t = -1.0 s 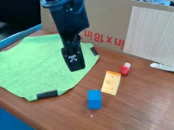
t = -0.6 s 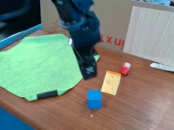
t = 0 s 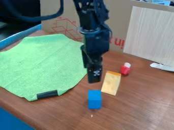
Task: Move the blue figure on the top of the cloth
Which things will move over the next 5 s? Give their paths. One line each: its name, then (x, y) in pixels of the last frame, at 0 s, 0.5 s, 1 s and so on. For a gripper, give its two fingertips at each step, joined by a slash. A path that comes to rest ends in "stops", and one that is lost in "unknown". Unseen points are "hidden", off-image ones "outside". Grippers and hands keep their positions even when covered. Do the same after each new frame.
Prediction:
blue cube: (95, 100) (95, 100) (95, 100) (95, 100) (95, 100) (94, 95) (93, 87) (90, 68) (86, 44) (80, 44) (75, 44)
robot gripper: (94, 81)/(88, 67) (90, 90)/(87, 74) (89, 99)/(88, 83) (93, 101)/(91, 85) (98, 104)/(95, 90) (97, 99)/(94, 89) (96, 89)/(91, 81) (93, 70)/(87, 63) (89, 44)/(82, 39) (84, 44)/(76, 39) (80, 44)/(71, 39)

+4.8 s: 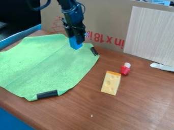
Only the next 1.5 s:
blue cube: (76, 42) (75, 46) (74, 50) (73, 53)
robot gripper: (80, 43)/(72, 37) (79, 46)/(70, 41) (79, 49)/(68, 44) (78, 52)/(67, 47)

